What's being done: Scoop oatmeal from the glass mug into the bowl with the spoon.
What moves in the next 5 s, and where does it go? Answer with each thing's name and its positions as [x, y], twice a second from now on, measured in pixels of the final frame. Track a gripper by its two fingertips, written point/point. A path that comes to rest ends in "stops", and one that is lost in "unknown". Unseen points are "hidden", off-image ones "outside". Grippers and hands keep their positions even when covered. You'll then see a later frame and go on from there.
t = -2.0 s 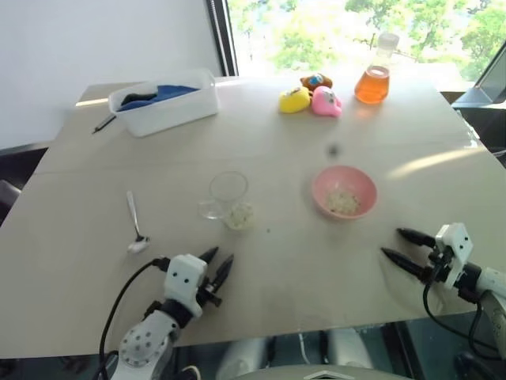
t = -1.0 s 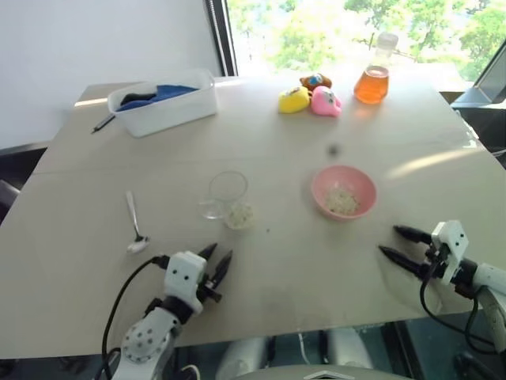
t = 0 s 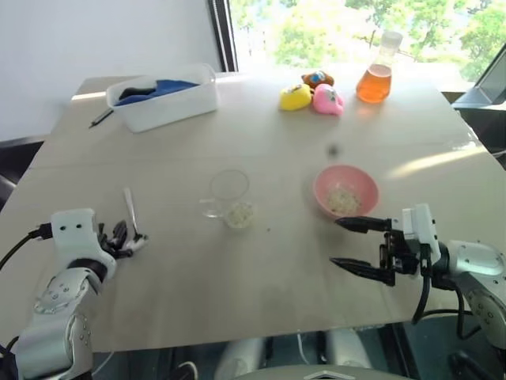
metal spoon: [134, 222] [140, 218] [142, 218] [142, 218] [140, 215] [98, 180] [183, 70] [255, 118] [265, 139] [266, 145] [267, 149]
clear glass mug: [232, 199] [232, 199] [231, 200] [230, 200] [228, 202] [232, 200] [228, 200] [218, 203] stops
left gripper: [102, 224]/[124, 221] [118, 223]/[138, 221] [124, 219]/[142, 216] [135, 220]/[152, 216] [140, 222]/[144, 221] [101, 193]/[107, 192] [179, 82]/[183, 86] [249, 126]/[253, 130] [259, 146]/[262, 150] [261, 152]/[264, 156] [263, 158]/[266, 161]
right gripper: [334, 221]/[330, 259] [336, 218]/[329, 254] [335, 212]/[327, 248] [332, 205]/[324, 241] [332, 203]/[324, 238] [330, 198]/[324, 234] [332, 107]/[316, 133] [296, 71]/[284, 85] [284, 78]/[277, 90] [275, 91]/[270, 99] [268, 102]/[265, 107]

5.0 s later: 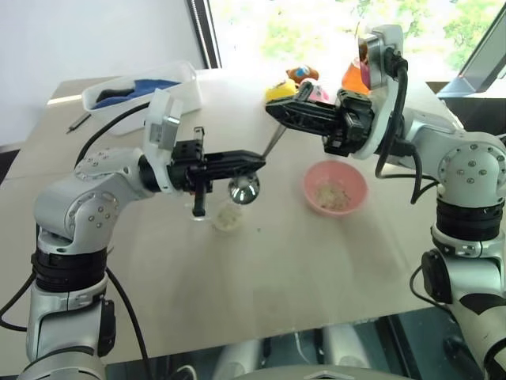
metal spoon: [267, 149] [270, 145] [305, 108] [330, 112] [335, 110] [342, 109] [343, 108] [343, 108] [343, 108] [343, 108] [338, 107]
left gripper: [263, 158]/[266, 161] [258, 150]/[260, 160] [179, 102]/[192, 114] [120, 207]/[136, 210] [144, 208]/[169, 216] [166, 196]/[202, 210] [173, 195]/[205, 204] [184, 199]/[202, 204] [187, 197]/[203, 202] [192, 197]/[201, 200] [200, 186]/[205, 189]
right gripper: [268, 102]/[265, 107] [272, 97]/[269, 102] [315, 59]/[313, 63] [344, 70]/[342, 73] [349, 68]/[347, 72] [356, 67]/[354, 70] [357, 67]/[355, 70] [357, 67]/[354, 70] [357, 66]/[354, 69] [357, 66]/[354, 69] [352, 63]/[350, 66]

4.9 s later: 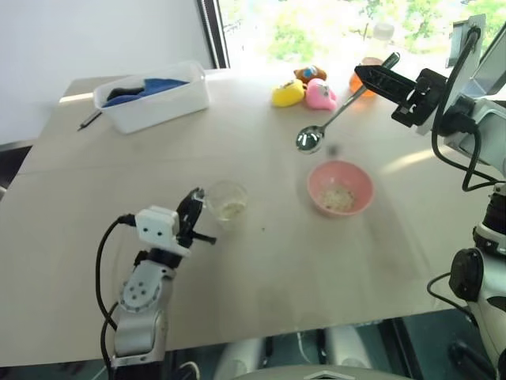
metal spoon: [342, 108] [321, 101] [299, 116] [278, 157] [277, 165] [275, 173] [279, 174] [295, 158] [304, 144] [313, 137] [322, 129]
clear glass mug: [225, 204] [235, 195] [247, 181] [262, 173] [263, 176] [265, 178] [265, 180] [268, 182] [273, 181] stops
left gripper: [198, 188]/[203, 191] [208, 178]/[214, 181] [220, 165]/[226, 168] [236, 154]/[241, 160] [239, 155]/[244, 161] [242, 156]/[246, 161] [246, 156]/[250, 162] [252, 158]/[256, 162] [257, 158]/[261, 162] stops
right gripper: [357, 66]/[354, 69] [335, 53]/[332, 57] [309, 69]/[306, 73] [281, 119]/[277, 122] [278, 131]/[275, 134] [275, 143]/[272, 147] [280, 145]/[277, 148] [298, 130]/[295, 133] [311, 114]/[308, 118] [323, 105]/[320, 108] [334, 95]/[331, 98]

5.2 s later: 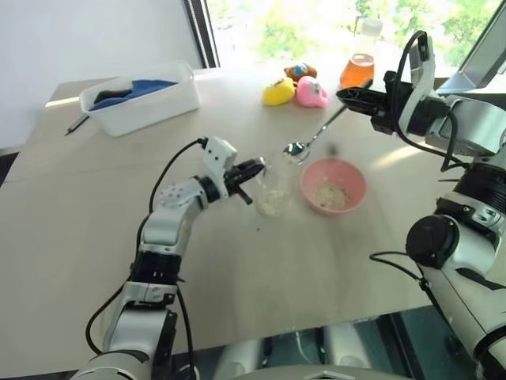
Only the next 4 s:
metal spoon: [325, 126] [337, 130] [348, 139] [346, 143] [315, 149] [285, 155] [271, 184] stops
clear glass mug: [276, 184] [272, 187] [266, 190] [263, 192] stops
left gripper: [261, 159]/[264, 165] [254, 163]/[258, 169] [246, 169]/[250, 175] [241, 172]/[245, 178] [242, 170]/[246, 177] [242, 169]/[246, 177] [240, 172]/[247, 182] [234, 177]/[247, 190] [229, 179]/[244, 191]
right gripper: [338, 91]/[336, 94] [348, 95]/[345, 98] [355, 105]/[352, 108] [346, 112]/[342, 116] [316, 116]/[313, 120] [287, 120]/[283, 123] [282, 117]/[269, 124] [308, 91]/[294, 97] [339, 89]/[323, 94]

